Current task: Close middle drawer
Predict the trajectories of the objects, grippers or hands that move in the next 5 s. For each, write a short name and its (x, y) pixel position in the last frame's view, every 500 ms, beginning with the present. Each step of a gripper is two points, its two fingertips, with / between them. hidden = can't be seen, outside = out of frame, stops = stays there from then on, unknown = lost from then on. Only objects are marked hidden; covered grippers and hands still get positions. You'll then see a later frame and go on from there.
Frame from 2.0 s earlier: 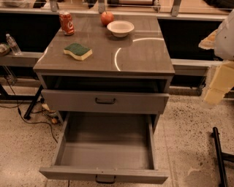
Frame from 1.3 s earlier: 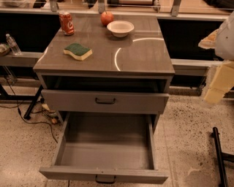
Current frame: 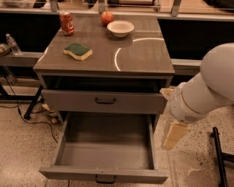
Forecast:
robot gripper: (161, 91)/(166, 148) (151, 109)/(154, 163) (141, 122)/(141, 173) (132, 131)/(131, 179) (128, 135)/(125, 181) (126, 137)/(122, 181) (127, 136)/(124, 180) (130, 135)/(129, 177) (133, 135)/(133, 176) (134, 140)/(135, 179) (133, 145)/(135, 179)

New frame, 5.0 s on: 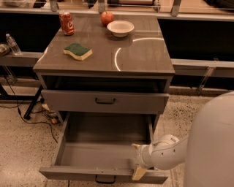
grey drawer with black handle: (106, 148) (106, 145) (107, 140) (107, 137) stops
robot gripper: (133, 145)/(135, 179) (131, 154)/(134, 175) (130, 154)/(131, 165) (129, 150)/(129, 158) (130, 149)/(129, 157) (131, 143)/(131, 160) (136, 130)/(137, 172) (140, 142)/(141, 171) (144, 161)/(145, 165) stops

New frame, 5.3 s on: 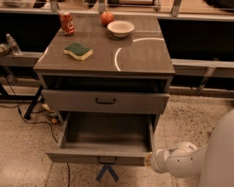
grey drawer with black handle: (107, 137) (107, 134) (107, 131) (108, 128) (108, 125) (108, 124) (108, 123) (108, 122) stops
robot gripper: (145, 160)/(146, 164) (142, 155)/(142, 160) (135, 148)/(136, 152) (128, 139)/(128, 143) (123, 132)/(123, 136) (121, 131)/(122, 135) (117, 130)/(118, 133) (117, 128)/(117, 131) (116, 126)/(116, 129) (122, 128)/(123, 131) (142, 133)/(143, 136)

